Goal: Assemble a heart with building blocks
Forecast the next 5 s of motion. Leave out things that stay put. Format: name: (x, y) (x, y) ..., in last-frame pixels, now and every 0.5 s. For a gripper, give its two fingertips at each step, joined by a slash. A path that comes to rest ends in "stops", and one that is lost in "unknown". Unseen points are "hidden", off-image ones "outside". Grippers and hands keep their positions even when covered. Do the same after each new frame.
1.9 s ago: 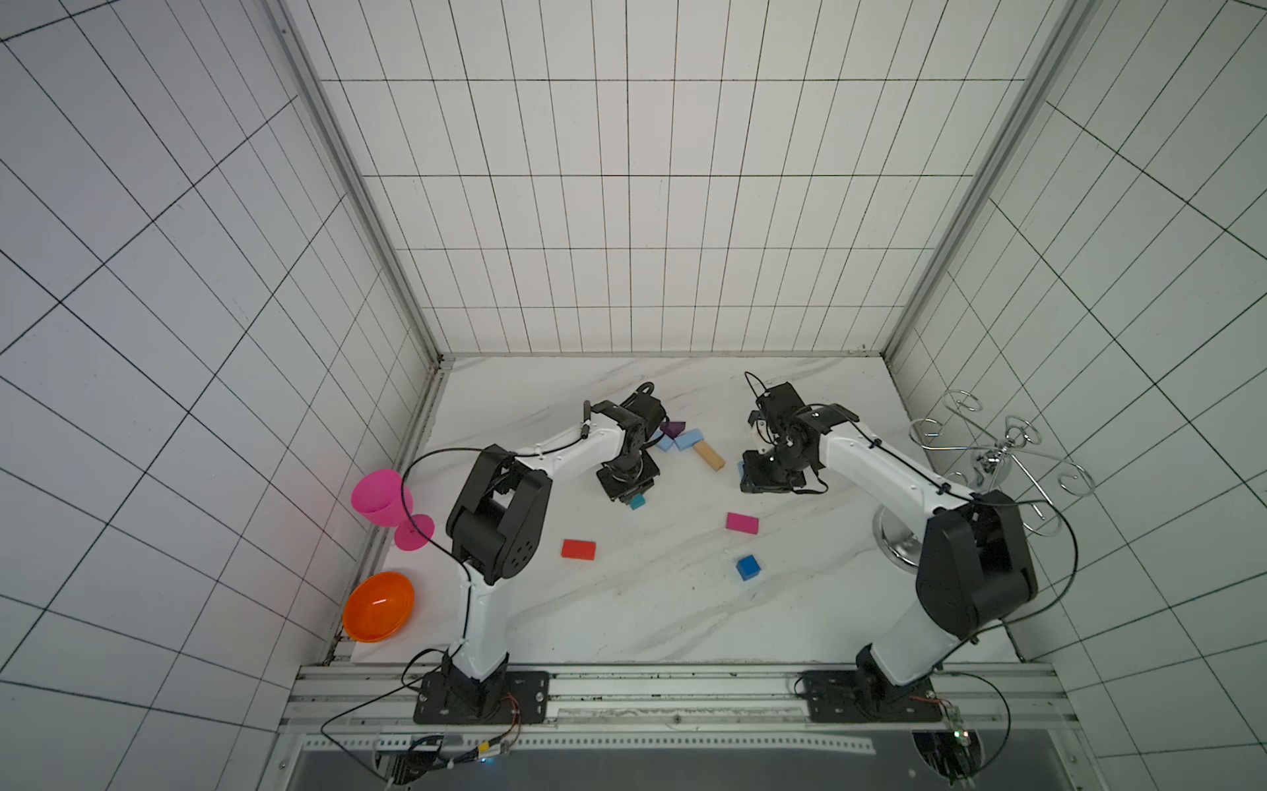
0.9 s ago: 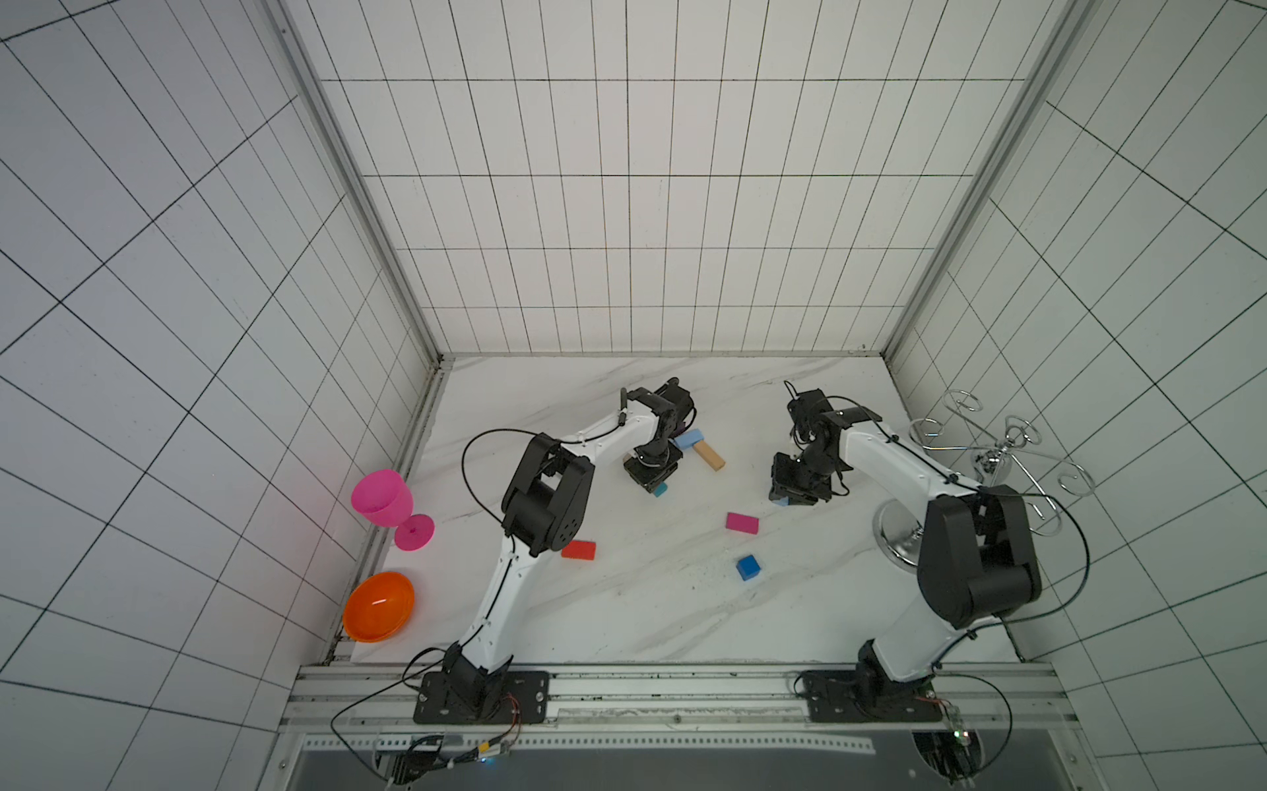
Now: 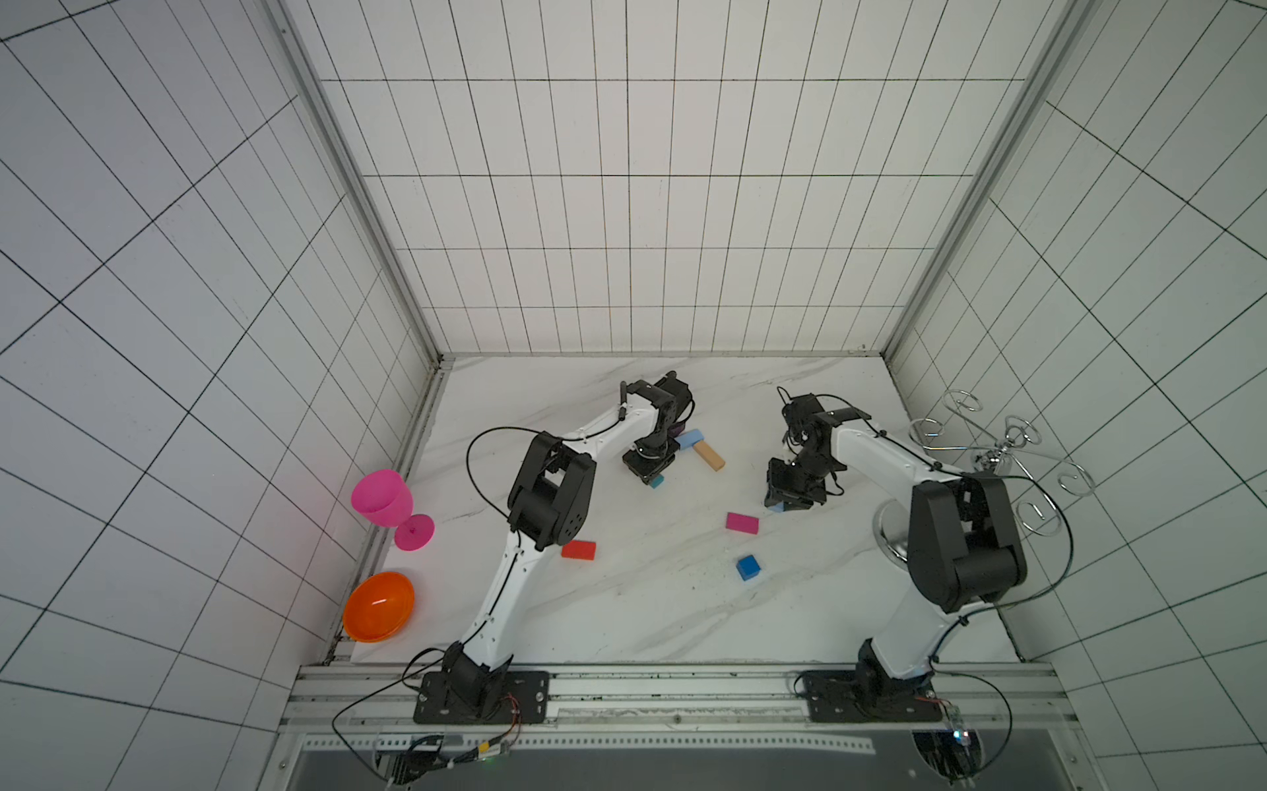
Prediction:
light blue block: (780, 500) (778, 502) (778, 502) (758, 494) (727, 489) (711, 486) (706, 483) (705, 479) hidden hidden hidden
robot's left gripper: (649, 480)/(658, 472) (646, 478)/(655, 471) (636, 486)/(660, 467) (618, 444)/(653, 425) (564, 460)/(599, 443) (560, 452)/(595, 435) stops
robot's right gripper: (768, 504)/(780, 508) (764, 506)/(777, 510) (763, 506)/(775, 510) (754, 496)/(767, 501) (716, 492)/(728, 500) (702, 486)/(713, 494) stops

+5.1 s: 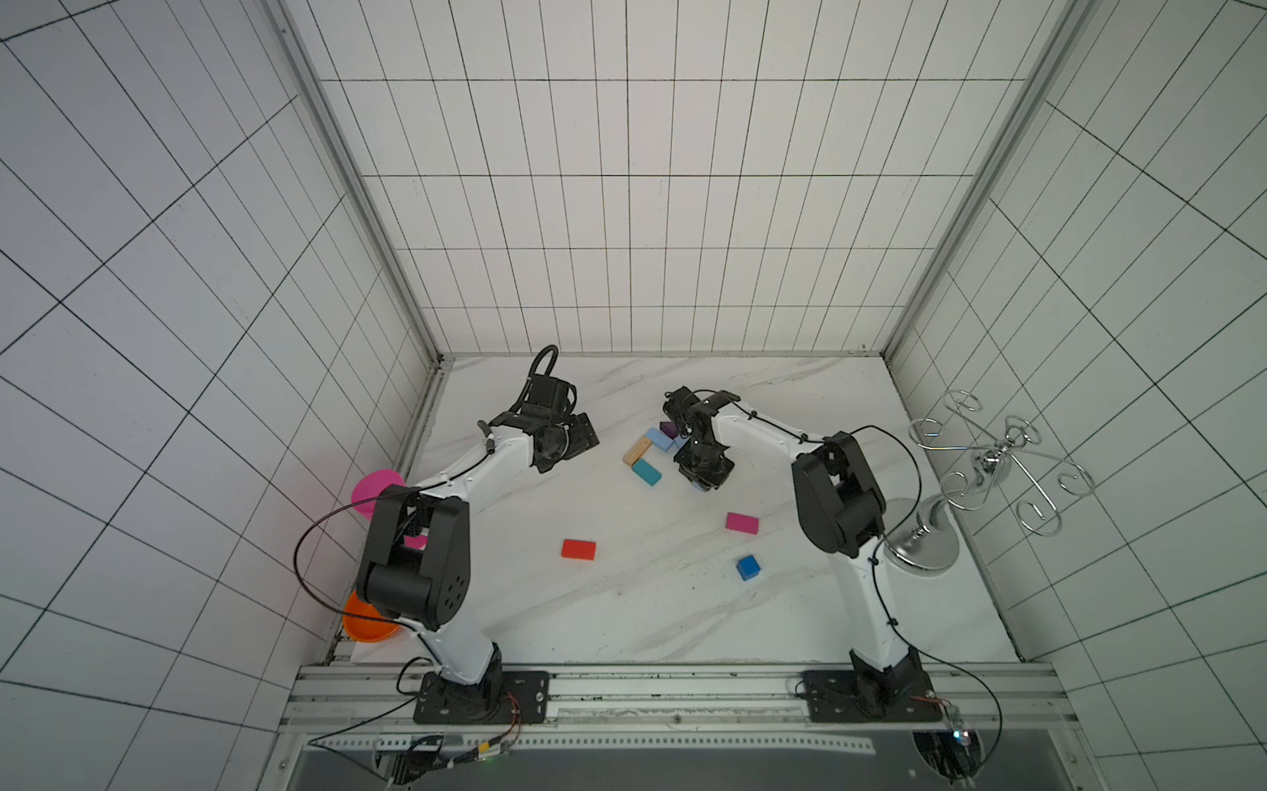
red block: (578, 550) (578, 550) (578, 550) (578, 550) (578, 550) (578, 551) (579, 554) (591, 555) (634, 541) (669, 498) (669, 496)
magenta block: (742, 522) (742, 522) (742, 522) (742, 522) (742, 522) (742, 522) (742, 522) hidden hidden (782, 512) (782, 512)
robot's left gripper: (558, 455)/(592, 437) (557, 455)/(592, 436) (553, 452)/(588, 431) (541, 526)/(566, 487) (564, 571)/(584, 534) (569, 566)/(585, 536) (574, 560)/(582, 547) (581, 559)/(589, 548) (626, 543)/(635, 533) (665, 515)/(675, 507) (677, 504)/(686, 496)
robot's right gripper: (697, 480)/(707, 487) (688, 475)/(712, 493) (689, 463)/(723, 483) (755, 449)/(805, 446) (760, 554)/(774, 517) (739, 542)/(749, 512) (741, 539)/(746, 528) (743, 515)/(754, 507) (762, 498)/(777, 497) (779, 506)/(794, 507) (779, 507)/(794, 509)

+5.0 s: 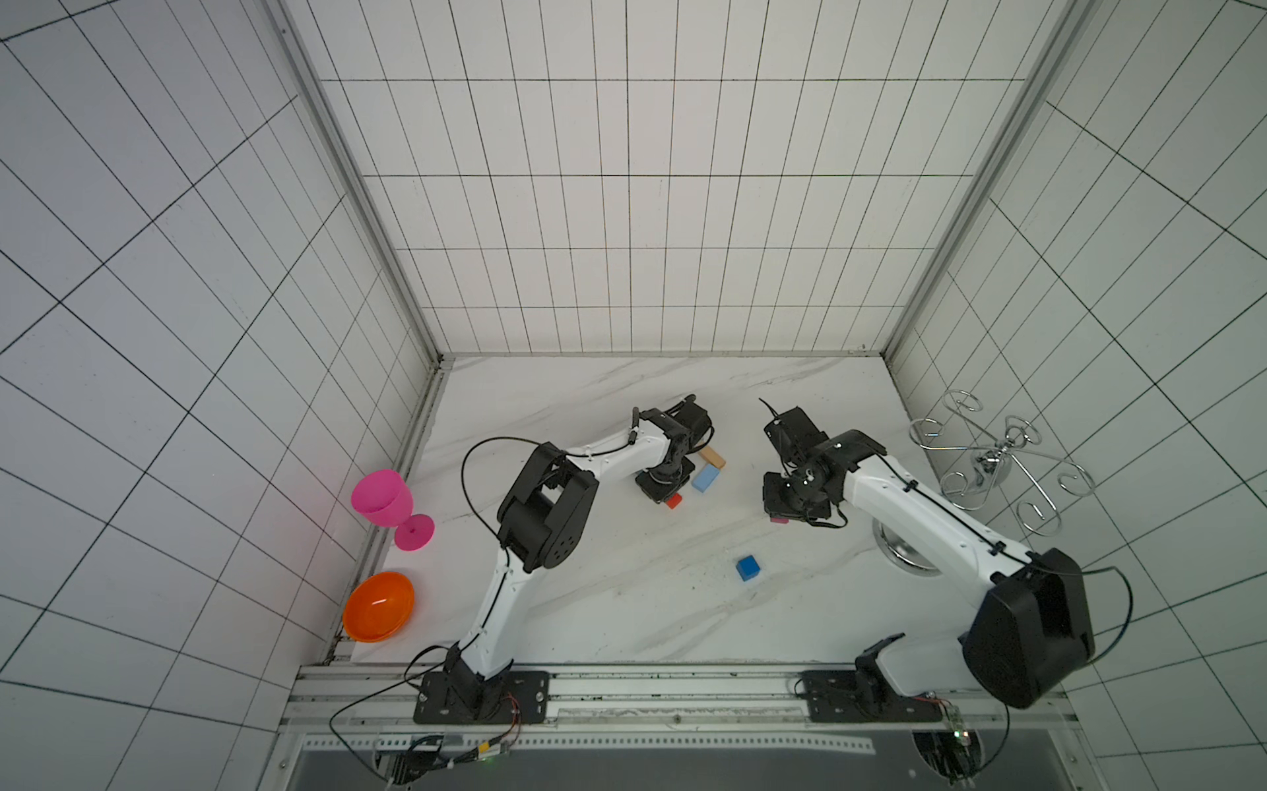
magenta block: (782, 512) (780, 512) (780, 516) (773, 520) (753, 522) (713, 524) (705, 520) (695, 510) stops
robot's left gripper: (677, 504)/(686, 496) (665, 501)/(674, 493) (663, 499)/(672, 491) (662, 496)/(671, 487) (654, 501)/(677, 480) (649, 492)/(680, 471) (591, 460)/(626, 435) (564, 475)/(600, 450) stops
robot's right gripper: (779, 507)/(794, 509) (775, 509)/(790, 511) (773, 510)/(788, 512) (771, 510)/(786, 512) (769, 514)/(784, 516) (764, 521)/(779, 524) (721, 517)/(735, 521) (695, 519)/(708, 524) (683, 508)/(695, 513) stops

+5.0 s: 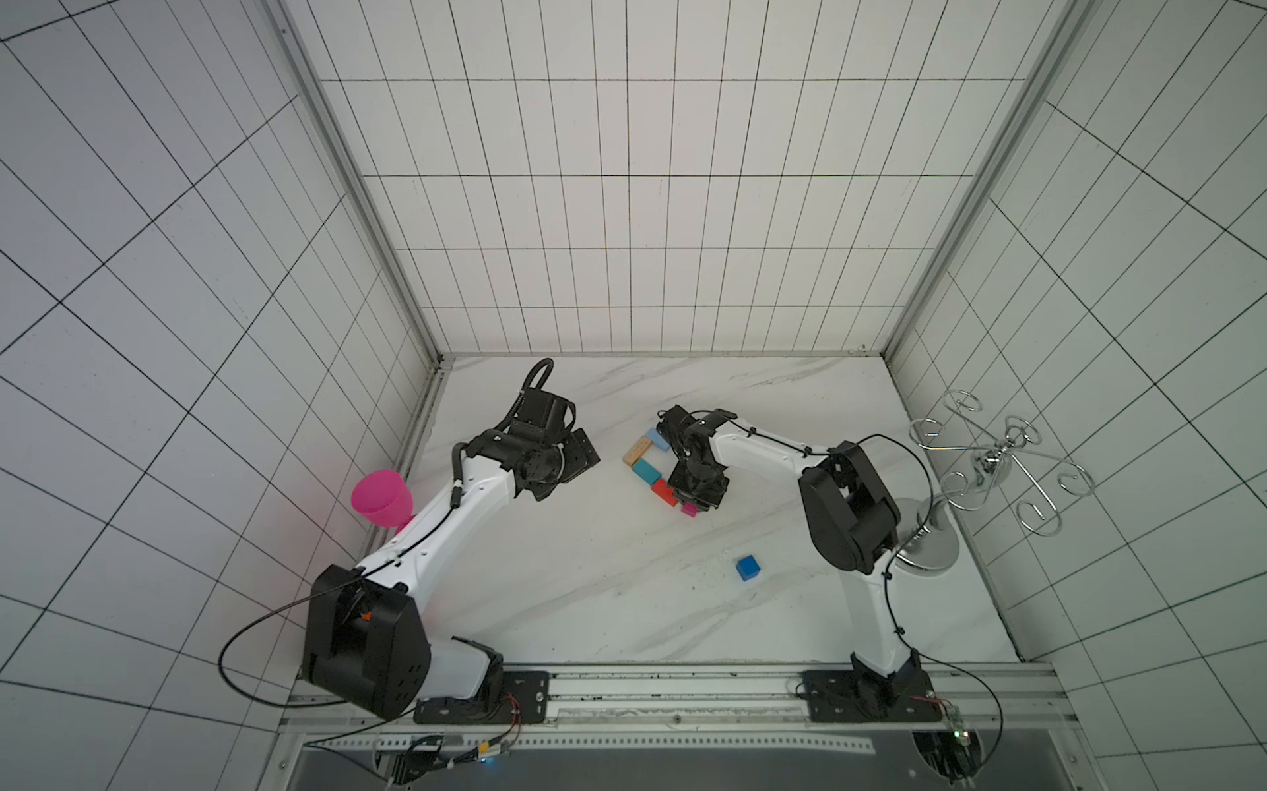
robot's right gripper: (688, 502)/(700, 508) (689, 499)/(701, 505) (689, 498)/(701, 504) (693, 494)/(704, 501) (692, 493)/(703, 500) (691, 493)/(703, 500) (691, 493)/(703, 500) (684, 486)/(705, 500) (687, 464)/(710, 480) (743, 540)/(777, 543) (740, 567)/(775, 562)

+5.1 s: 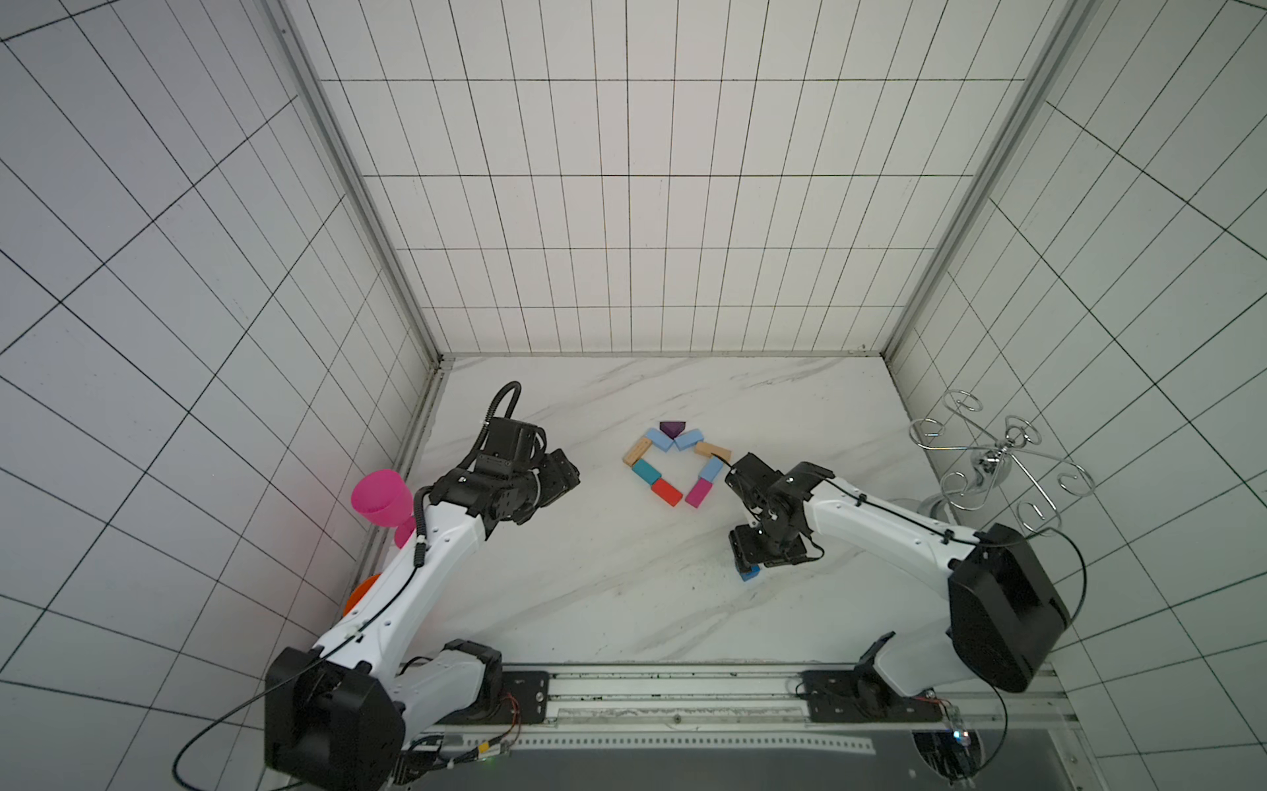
dark blue cube: (748, 568) (748, 568) (748, 568) (747, 560) hidden hidden hidden (683, 506) stops
robot's right gripper: (738, 569)/(772, 563) (736, 570)/(759, 565) (741, 570)/(756, 567) (742, 564)/(757, 559) (696, 537)/(709, 529) (678, 521)/(690, 512) (678, 516)/(689, 507) stops

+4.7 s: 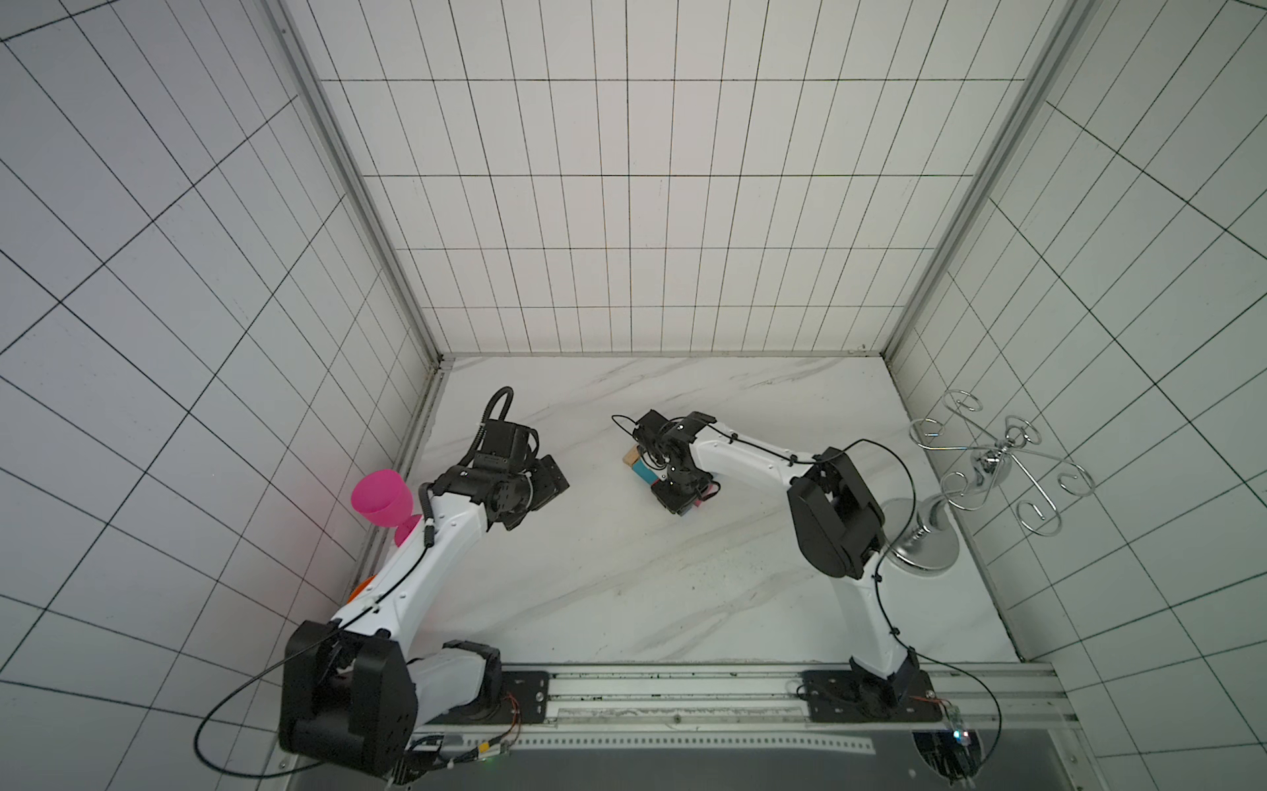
robot's right gripper: (677, 507)/(688, 498) (677, 508)/(691, 496) (678, 507)/(692, 495) (674, 498)/(695, 481) (693, 432)/(712, 418) (696, 444)/(697, 443) (700, 454)/(701, 454) (701, 452)/(702, 452) (703, 450)/(704, 450) (702, 450)/(703, 449) (703, 414)/(705, 413)

